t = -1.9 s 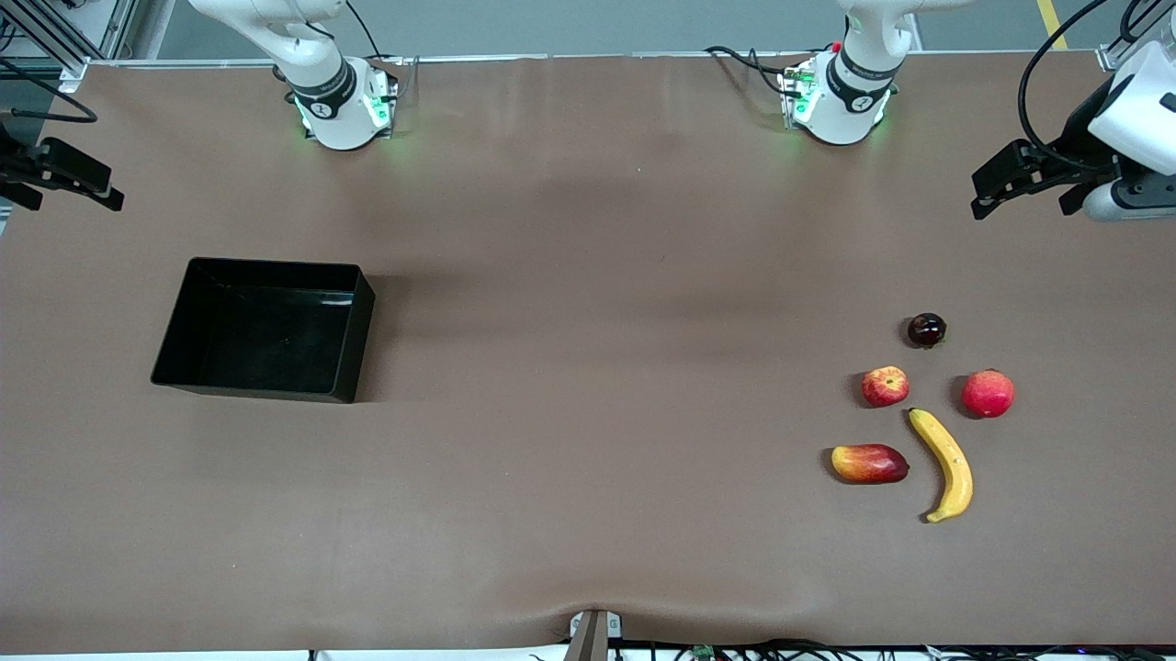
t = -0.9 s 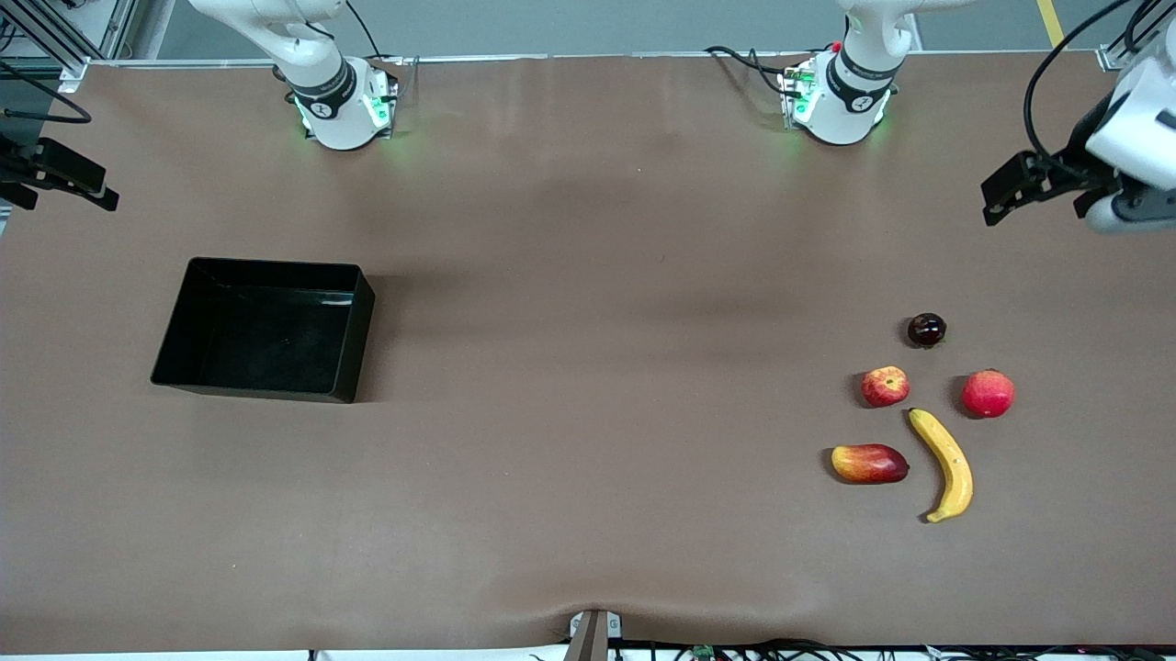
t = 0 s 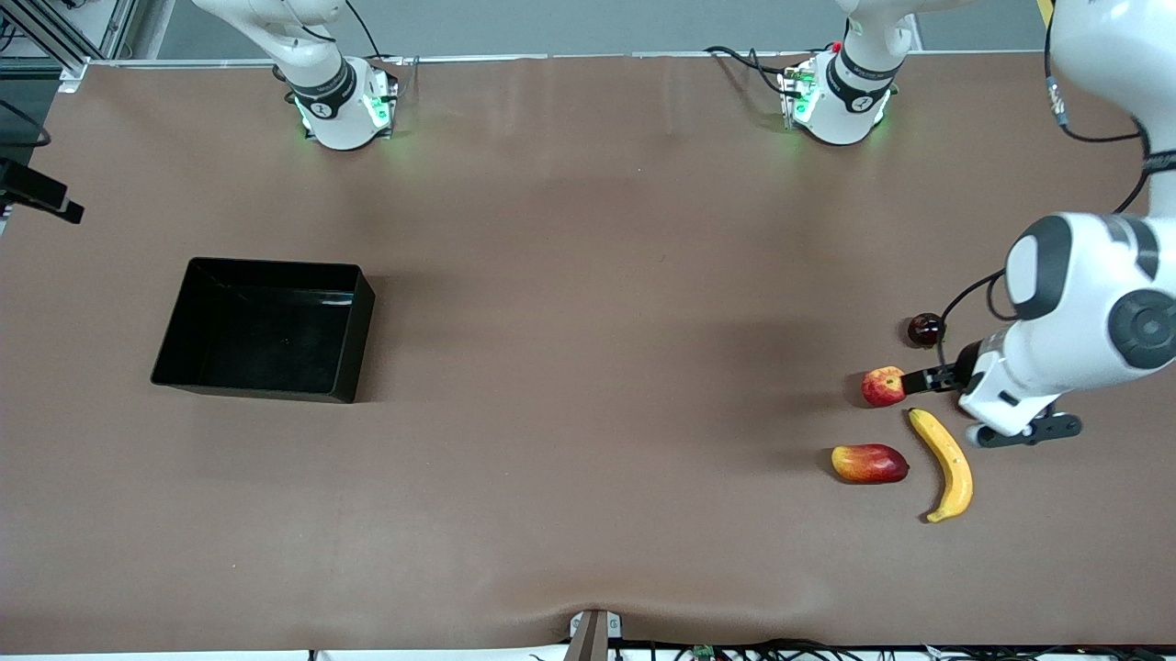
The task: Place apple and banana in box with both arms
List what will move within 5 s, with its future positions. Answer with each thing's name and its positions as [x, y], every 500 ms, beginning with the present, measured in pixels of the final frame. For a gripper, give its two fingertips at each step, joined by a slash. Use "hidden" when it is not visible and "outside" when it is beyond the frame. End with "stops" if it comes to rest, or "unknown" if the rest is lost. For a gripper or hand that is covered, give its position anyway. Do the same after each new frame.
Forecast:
black box: [265, 329] [265, 329] [265, 329] [265, 329] [265, 329] [267, 321] [285, 305] [414, 299] [541, 301] [625, 311] [647, 318]
red-yellow apple: [886, 386] [886, 386] [886, 386] [886, 386] [889, 389] [902, 394] [912, 397] [926, 405] [937, 413] [920, 405] [876, 386]
robot's left gripper: [907, 388]/[964, 379] [866, 395]/[919, 384] [867, 397]/[917, 386] [872, 391]/[921, 380] [870, 389]/[903, 380] [893, 396]/[929, 386] [894, 401]/[934, 391] [910, 411]/[950, 400] [914, 415]/[954, 405] [908, 411]/[951, 401] [814, 378]/[855, 370]
robot's right gripper: [4, 210]/[76, 216] outside/[35, 238] [17, 302]/[73, 298] [100, 334]/[148, 331] [160, 323]/[187, 321] [180, 313]/[182, 313] [186, 309]/[188, 308] [303, 303]/[306, 302] [445, 290]/[448, 290] [540, 295]/[543, 295] [545, 313]/[562, 313]

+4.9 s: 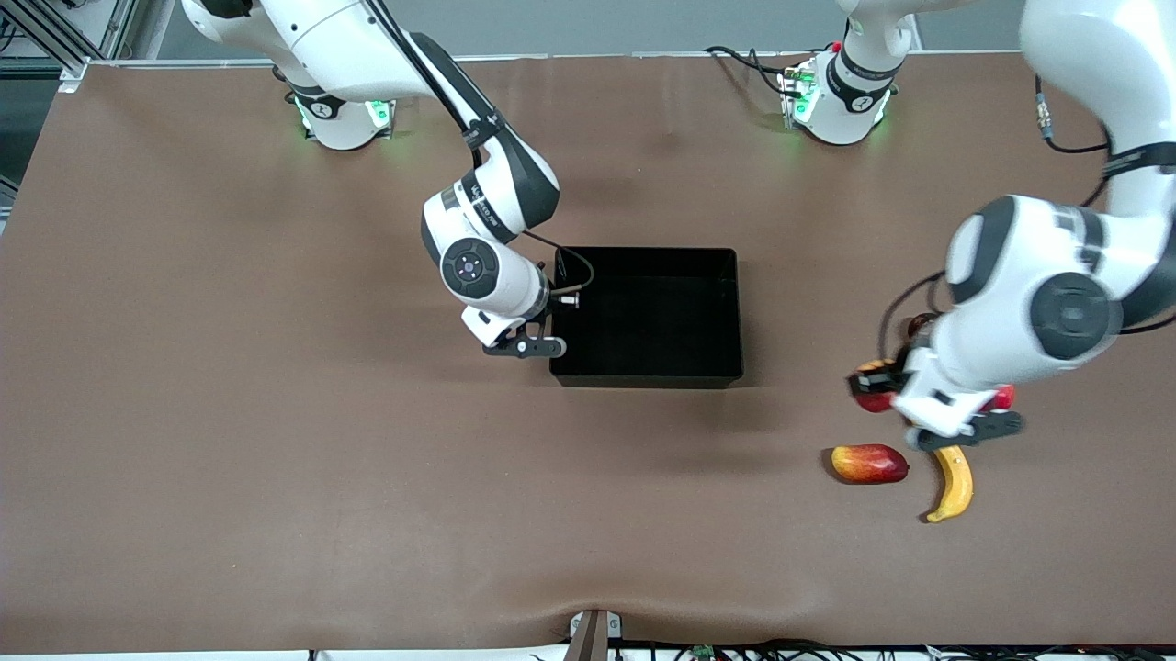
red-yellow apple: [876, 386] hidden hidden hidden hidden hidden [689, 299] stops
yellow banana: [946, 465] [946, 465] [946, 465] [946, 465] [946, 465] [946, 465] [946, 465] [946, 465] [946, 465] [953, 462] [931, 429]
robot's left gripper: [857, 389]/[898, 380] [710, 335]/[750, 327] [674, 315]/[709, 307] [672, 301]/[705, 294] [662, 308]/[708, 295] [716, 352]/[767, 332] [870, 410]/[925, 395] [916, 447]/[968, 433] [933, 468]/[980, 454] [949, 474]/[968, 468] [954, 445]/[975, 441]
robot's right gripper: [552, 310]/[560, 310] [475, 318]/[525, 319] [335, 317]/[393, 329] [136, 282]/[204, 287] [33, 199]/[112, 198] [40, 191]/[120, 186] [33, 194]/[114, 190] [30, 198]/[112, 195] stops

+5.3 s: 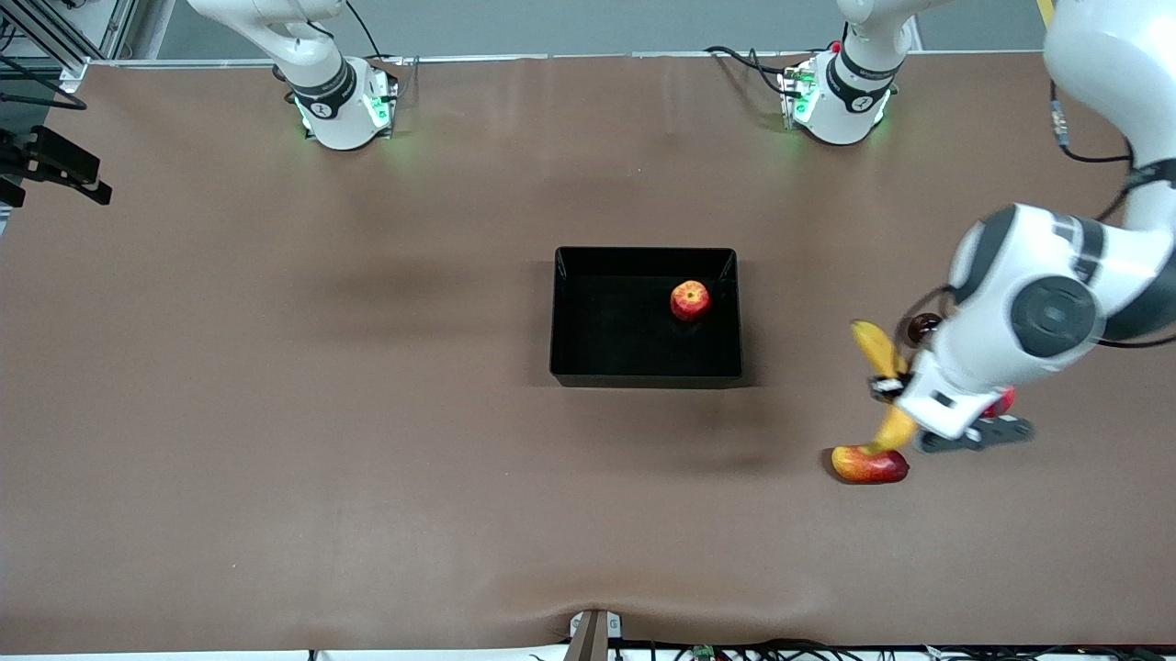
yellow banana: [889, 386] [782, 360] [676, 335] [608, 323] [602, 331] stops
robot's left gripper: [886, 396]/[908, 392] [726, 353]/[746, 348] [639, 342]/[657, 338] [605, 316]/[623, 312] [600, 332]/[617, 328] [585, 353]/[629, 339] [720, 373]/[779, 346] [870, 325]/[938, 299] [964, 274]/[1042, 261] [998, 227]/[1077, 219] [986, 215]/[1065, 208]

